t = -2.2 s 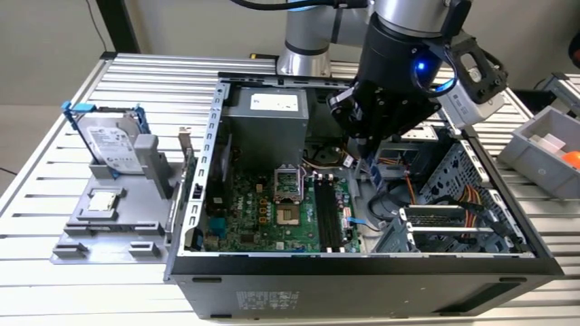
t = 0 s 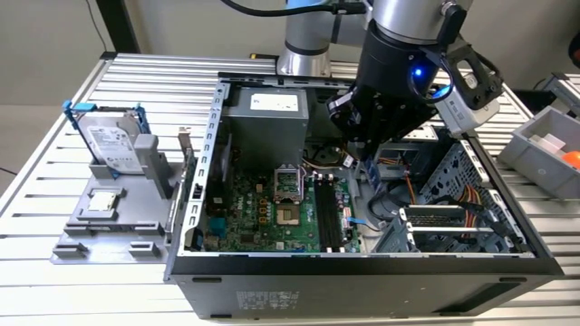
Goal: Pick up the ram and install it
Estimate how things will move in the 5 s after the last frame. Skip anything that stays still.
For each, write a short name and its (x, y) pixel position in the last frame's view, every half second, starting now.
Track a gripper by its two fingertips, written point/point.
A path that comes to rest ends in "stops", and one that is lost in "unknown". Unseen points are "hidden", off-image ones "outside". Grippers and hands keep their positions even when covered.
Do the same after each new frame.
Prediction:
blue RAM stick: (365, 157) (364, 158) (364, 159) (363, 161) (362, 162) (362, 163) (362, 165) (361, 166) (360, 168) (358, 170) (357, 172)
gripper: (365, 156)/(365, 156) (364, 158)/(364, 158) (363, 161)/(363, 161) (362, 163)/(362, 163) (360, 165)/(360, 165) (360, 165)/(360, 165) (360, 166)/(360, 166) (359, 168)/(359, 168) (358, 170)/(358, 170) stops

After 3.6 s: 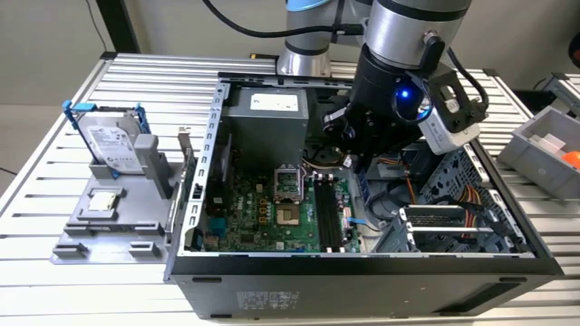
blue RAM stick: (361, 167) (359, 169) (358, 171) (356, 173) (355, 175) (354, 178) (353, 179) (353, 182) (353, 185) stops
gripper: (359, 169)/(359, 169) (358, 170)/(358, 170) (357, 172)/(357, 172) (355, 174)/(355, 174) (354, 176)/(354, 176) (353, 179)/(353, 179) (352, 181)/(352, 181) (352, 183)/(352, 183) (352, 186)/(352, 186) stops

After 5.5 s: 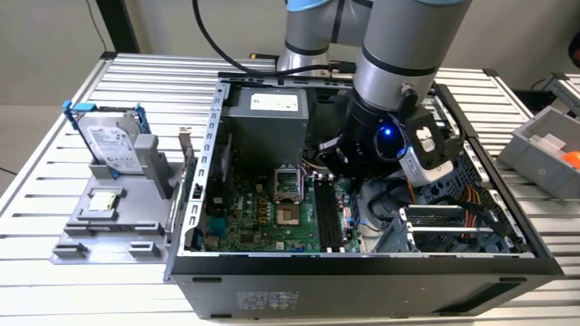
blue RAM stick: (353, 189) (352, 192) (350, 194) (347, 198) (345, 202) (344, 205) (343, 207) stops
gripper: (352, 190)/(352, 190) (352, 192)/(352, 192) (350, 194)/(350, 194) (348, 196)/(348, 196) (344, 200)/(344, 200) (343, 202)/(343, 202) stops

